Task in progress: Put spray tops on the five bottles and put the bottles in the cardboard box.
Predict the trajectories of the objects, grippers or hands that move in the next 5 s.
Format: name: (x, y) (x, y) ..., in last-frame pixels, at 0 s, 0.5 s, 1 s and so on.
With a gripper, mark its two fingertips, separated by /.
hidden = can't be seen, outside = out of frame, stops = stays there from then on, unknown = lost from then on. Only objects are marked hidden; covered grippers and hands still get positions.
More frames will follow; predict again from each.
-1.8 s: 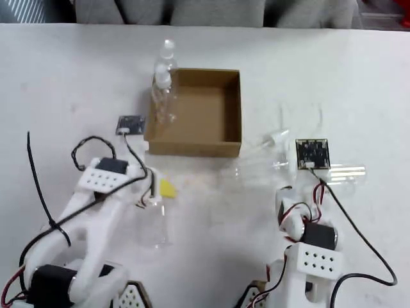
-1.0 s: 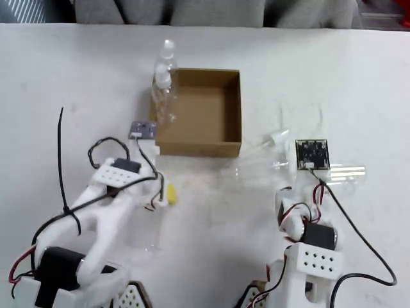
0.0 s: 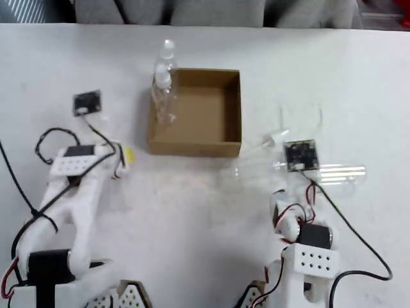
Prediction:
clear plastic bottle: (113, 180) (111, 177) (109, 174) (109, 172) (110, 171) (110, 171) (110, 171) (110, 171) (111, 174) (113, 178) (119, 170)
white spray top with tube: (269, 142) (269, 142) (269, 142) (269, 142) (269, 142) (269, 142) (269, 142) (268, 138) (264, 124) (254, 101) (234, 71)
left gripper: (101, 158)/(133, 156) (99, 156)/(129, 154) (96, 154)/(126, 151) (95, 153)/(125, 150) (95, 152)/(125, 148) (95, 152)/(125, 148) (95, 152)/(125, 148) (95, 152)/(125, 148) (98, 154)/(128, 151) (104, 151)/(135, 149) (112, 136)/(143, 135)
right gripper: (283, 190)/(292, 190) (286, 168)/(298, 168) (289, 147)/(304, 147) (281, 138)/(300, 140) (271, 131)/(293, 138) (268, 132)/(288, 140) (270, 132)/(284, 141) (273, 127)/(282, 137) (269, 109)/(280, 117) (254, 78)/(269, 84) (226, 44)/(249, 45)

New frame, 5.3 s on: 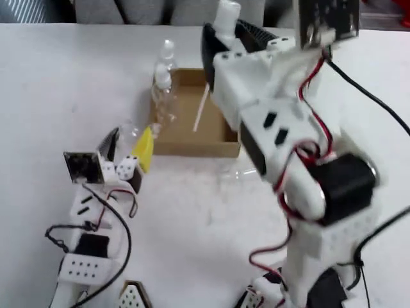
clear plastic bottle: (124, 160) (158, 164) (173, 167) stops
white spray top with tube: (219, 48) (202, 51) (188, 53) (182, 62) (181, 69) (181, 72) (180, 77) (181, 89) (185, 112) (188, 135) (183, 144)
left gripper: (119, 126)/(149, 126) (155, 131)/(188, 140) (173, 134)/(205, 148) stops
right gripper: (207, 24)/(237, 19) (186, 30)/(218, 19) (171, 31)/(203, 18) (165, 40)/(194, 29) (164, 48)/(191, 37) (164, 53)/(190, 42) (164, 59)/(189, 49) (166, 74)/(190, 64) (172, 99)/(196, 89) (177, 124)/(201, 115) (170, 135)/(193, 125)

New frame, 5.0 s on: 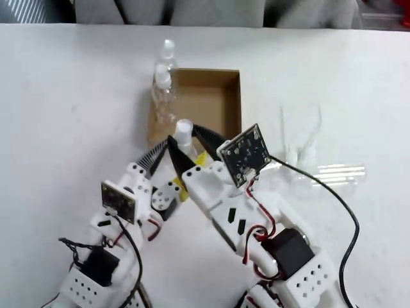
right gripper: (170, 135)/(193, 125) (170, 133)/(193, 123) (168, 136)/(195, 121) (172, 136)/(203, 117) (191, 121)/(213, 109) (197, 95)/(208, 91) (188, 101)/(196, 98) (180, 120)/(188, 117) (183, 118)/(191, 115) (192, 109)/(201, 106) (204, 105)/(213, 103)

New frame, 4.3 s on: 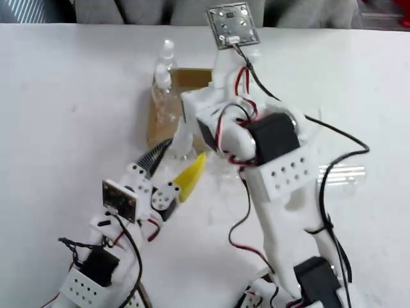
clear plastic bottle: (175, 167) (175, 167) (175, 167) (168, 160) (152, 143) (151, 122) (170, 103) (181, 106) (183, 108) (184, 114) (184, 118)
white spray top with tube: (182, 142) (182, 142) (182, 142) (172, 137) (149, 122) (147, 101) (169, 79) (182, 86) (184, 88) (185, 94) (186, 98)
left gripper: (173, 138)/(206, 153) (173, 138)/(206, 153) (173, 138)/(206, 153) (162, 131)/(197, 144) (138, 114)/(179, 122) (134, 94)/(178, 102) (158, 74)/(195, 82) (173, 80)/(205, 87) (176, 81)/(205, 88) (177, 90)/(205, 96) (178, 95)/(206, 102)
right gripper: (188, 110)/(196, 108) (199, 106)/(208, 104) (211, 102)/(220, 100) (234, 111)/(244, 110) (270, 139)/(280, 140) (278, 165)/(287, 167) (279, 172)/(288, 175) stops

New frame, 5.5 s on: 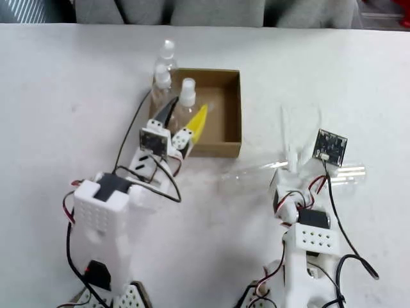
white spray top with tube: (187, 99) (181, 106) (186, 103) stops
left gripper: (179, 96)/(207, 104) (173, 103)/(222, 118) (170, 99)/(218, 120) (167, 105)/(215, 125) (161, 111)/(210, 130) (156, 117)/(205, 135) (135, 138)/(161, 145) (110, 169)/(123, 171) (107, 181)/(114, 183) stops
right gripper: (279, 172)/(288, 175) (279, 172)/(288, 175) (279, 172)/(288, 175) (279, 172)/(288, 175) (279, 172)/(288, 175) (279, 172)/(288, 175) (280, 173)/(289, 175) (282, 175)/(290, 175) (276, 171)/(284, 166) (266, 179)/(270, 167) (261, 183)/(261, 163)

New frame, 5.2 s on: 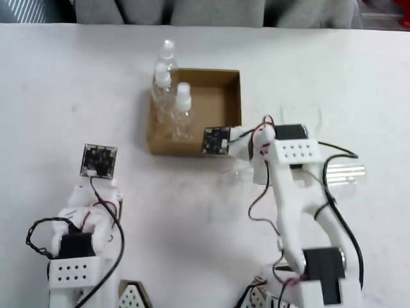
clear plastic bottle: (258, 175) (258, 175) (319, 184) (380, 194) hidden hidden (409, 222) (407, 226) (405, 228) stops
left gripper: (110, 184)/(117, 185) (110, 184)/(117, 185) (115, 184)/(122, 186) (120, 184)/(127, 186) (140, 174)/(148, 177) (213, 173)/(222, 179) (285, 174)/(291, 180) (310, 160)/(318, 167) (305, 152)/(326, 165) (302, 150)/(324, 162) (302, 153)/(320, 161)
right gripper: (259, 184)/(259, 160) (258, 186)/(255, 162) (316, 195)/(319, 172) (374, 203)/(384, 183) outside outside outside outside outside outside outside

